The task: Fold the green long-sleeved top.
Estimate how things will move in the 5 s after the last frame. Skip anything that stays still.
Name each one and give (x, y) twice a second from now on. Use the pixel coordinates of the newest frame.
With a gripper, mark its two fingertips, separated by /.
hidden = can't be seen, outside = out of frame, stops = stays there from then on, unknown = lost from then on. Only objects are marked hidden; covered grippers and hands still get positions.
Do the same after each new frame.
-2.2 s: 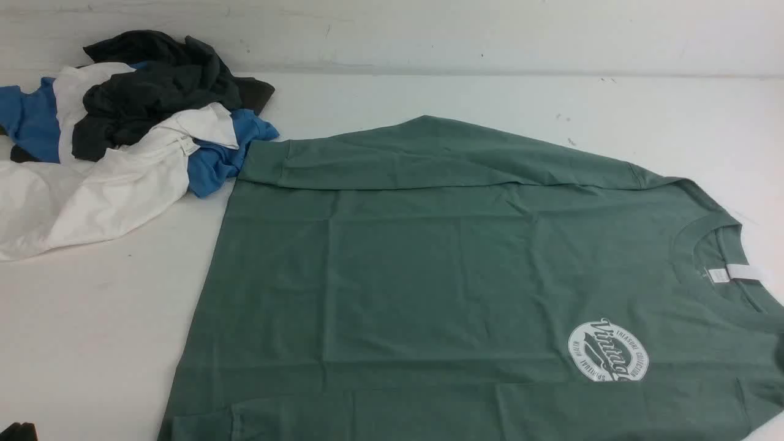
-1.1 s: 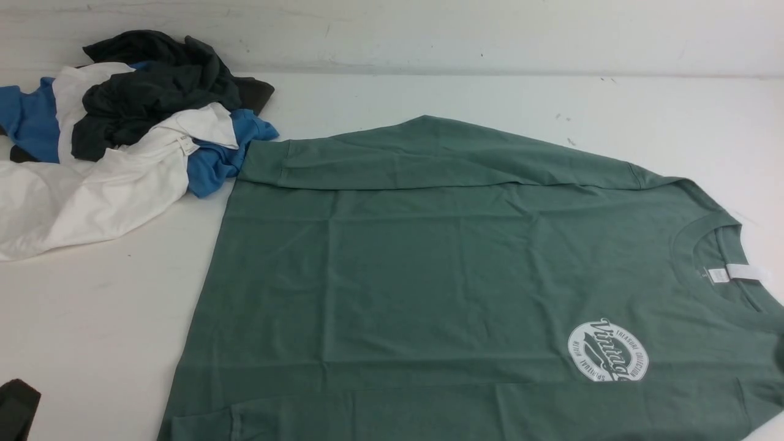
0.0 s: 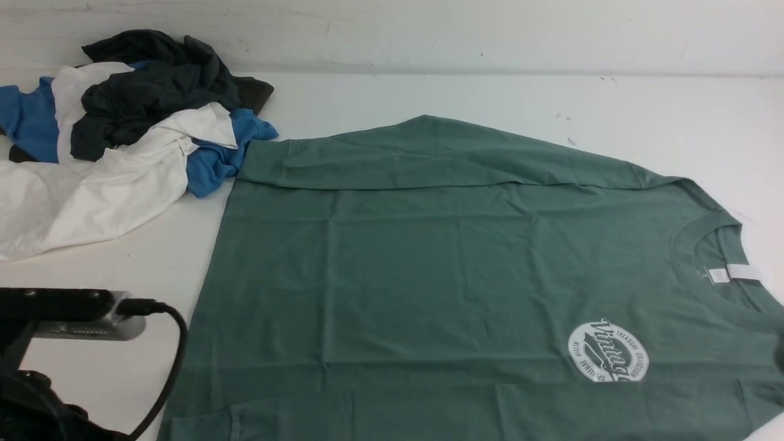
robot's left gripper: outside outside (163, 423)/(198, 430) (179, 423)/(207, 428) (187, 436)/(189, 436) (204, 216)/(206, 217) (223, 203)/(225, 204) (224, 218)/(230, 220) (207, 174)/(231, 179) (237, 162)/(258, 161) (240, 171)/(260, 171)
robot's right gripper: outside (690, 365)/(691, 365) (687, 370)/(688, 370) (688, 363)/(689, 363) (688, 363)/(689, 363) (691, 353)/(691, 353) (693, 346)/(693, 345) (692, 345)/(693, 345) (691, 348)/(692, 348) (690, 356)/(690, 355) (690, 355)/(690, 355)

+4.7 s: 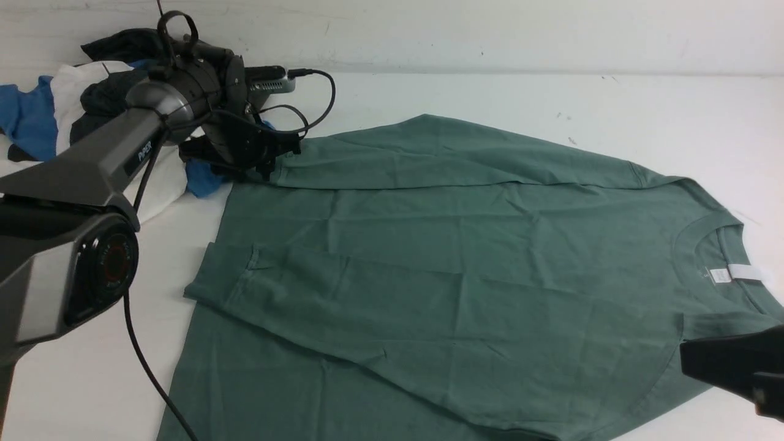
green long-sleeved top: (456, 295) (456, 295) (456, 296) (456, 299) (456, 303) (456, 307) (456, 309) stops
robot's left gripper: (246, 174)/(267, 172) (241, 168)/(261, 167) (249, 169)/(249, 168) (255, 144)/(256, 144) (280, 128)/(281, 128) (209, 275)/(210, 275) (199, 320)/(203, 320) (155, 379)/(189, 382) outside outside outside
robot's right gripper: (690, 355)/(690, 355) (690, 354)/(690, 354) (696, 358)/(696, 358) (697, 354)/(698, 354) (708, 358)/(709, 358) (708, 370)/(709, 370) (707, 375)/(708, 375) (707, 374)/(708, 373) (707, 374)/(708, 373) (706, 386)/(707, 386) outside

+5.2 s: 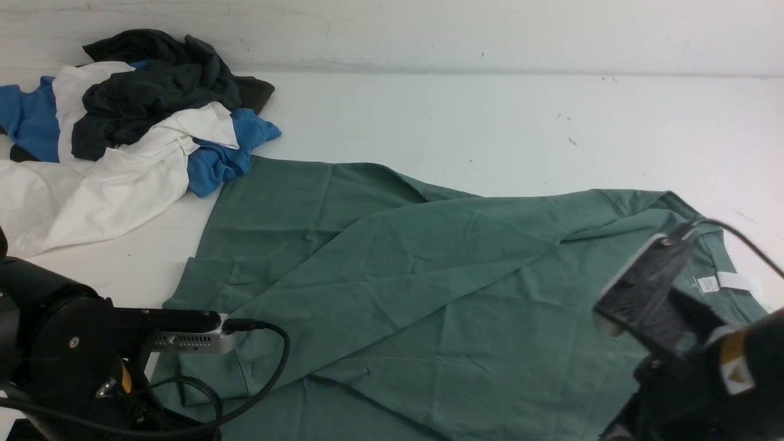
green long-sleeved top: (456, 317) (456, 318) (456, 322) (452, 307) (425, 273) (419, 257) (424, 257) (426, 257) (426, 257) (426, 254) (425, 250)
robot's left gripper: outside outside outside (102, 328)/(105, 327) (163, 160)/(166, 160) (197, 156)/(199, 156) (170, 151)/(201, 151) (229, 158)/(230, 158) (299, 228)/(299, 228) (296, 195)/(296, 195) (268, 183)/(268, 183)
robot's right gripper: outside/(621, 439) outside/(567, 440) outside (583, 400)/(586, 396) (545, 228)/(547, 225) (498, 192)/(501, 190) (485, 184)/(515, 165) (525, 174)/(559, 156) (510, 168)/(540, 154) (506, 162)/(536, 148) (511, 179)/(541, 165)

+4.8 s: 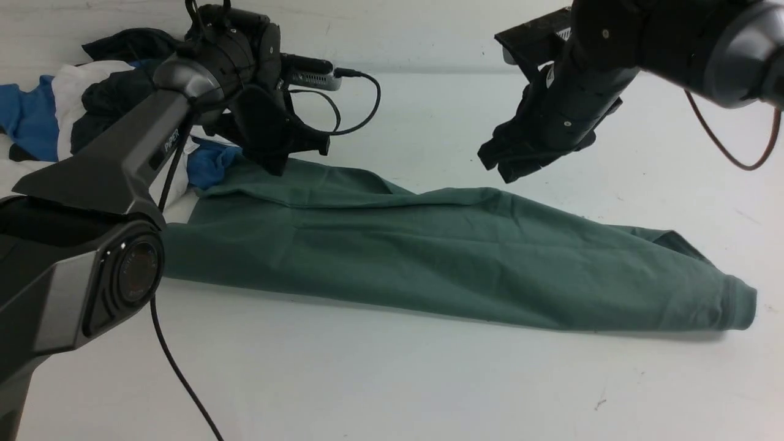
green long-sleeved top: (426, 250) (424, 250) (421, 247) (420, 246) (420, 246) (420, 246) (447, 244) (453, 242) stops
robot's left gripper: (280, 168)/(280, 168) (252, 218)/(252, 218) (274, 170)/(274, 170) (240, 158)/(240, 158) (264, 196)/(264, 196) (274, 209)/(274, 209) (274, 209)/(274, 209) (274, 209)/(274, 209) (215, 175)/(215, 175) (220, 159)/(246, 164) (229, 168)/(258, 171)
robot's right gripper: (509, 171)/(538, 157) (514, 185)/(544, 170) (505, 178)/(534, 163) (539, 196)/(562, 182) (676, 207)/(699, 206) (641, 260)/(671, 256) (675, 216)/(676, 215) (659, 201)/(666, 199) (689, 216)/(728, 205) (667, 216)/(704, 210) (663, 216)/(700, 210)

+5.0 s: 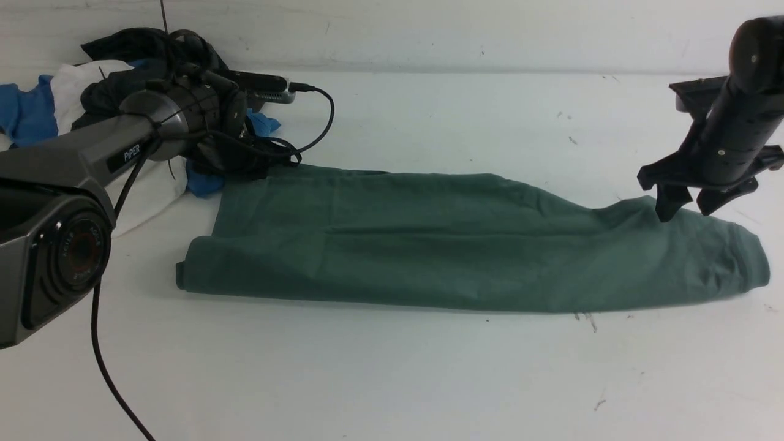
green long-sleeved top: (454, 241) (451, 240) (441, 229) (435, 230) (439, 233) (439, 233) (439, 233) (438, 233) (438, 233) (461, 236) (497, 235)
robot's left gripper: (229, 168)/(258, 171) (247, 144)/(250, 144) (252, 105)/(254, 105) (221, 124)/(242, 126) (251, 159)/(252, 159) (279, 245)/(279, 245) (279, 246)/(279, 246) (279, 245)/(279, 245) (268, 187)/(268, 187) (251, 138)/(251, 138) (186, 55)/(186, 55)
robot's right gripper: (663, 216)/(700, 210) (660, 215)/(696, 209) (656, 213)/(692, 208) (656, 219)/(693, 215) (693, 205)/(703, 204) (738, 250)/(753, 253) (732, 265)/(748, 267) (758, 273)/(758, 273) (717, 241)/(772, 256) (696, 270)/(708, 272) outside

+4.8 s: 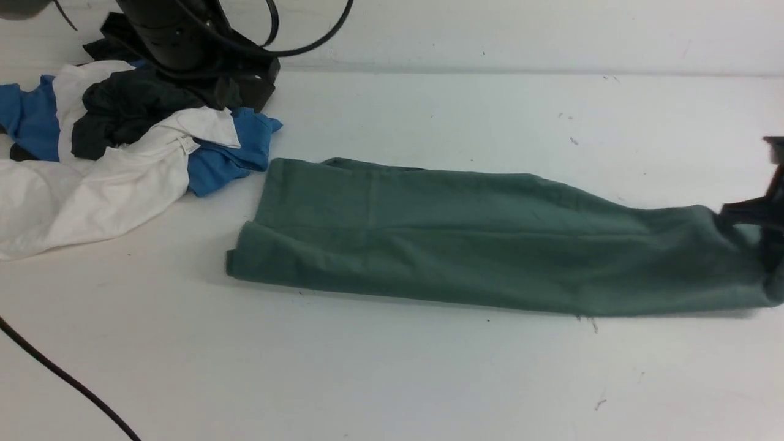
green long-sleeved top: (492, 240) (503, 230) (497, 227) (461, 239) (456, 239) (456, 239) (456, 239) (456, 239) (456, 239) (448, 239) (443, 240)
robot's left gripper: (220, 100)/(220, 100) (174, 38)/(174, 38) (199, 52)/(199, 52) (201, 92)/(201, 92) (198, 92)/(198, 92) (257, 161)/(257, 161) (284, 179)/(312, 183) (337, 193)/(371, 192) (368, 210)/(369, 210) (353, 174)/(355, 174) (345, 183)/(347, 183)
robot's right gripper: (762, 270)/(768, 270) outside (484, 116)/(490, 116) (376, 195)/(382, 196) (349, 185)/(395, 190) (585, 106)/(588, 106) (621, 136)/(633, 132) (558, 175)/(590, 166) (551, 186)/(579, 171) (525, 194)/(543, 168) (511, 219)/(519, 201)

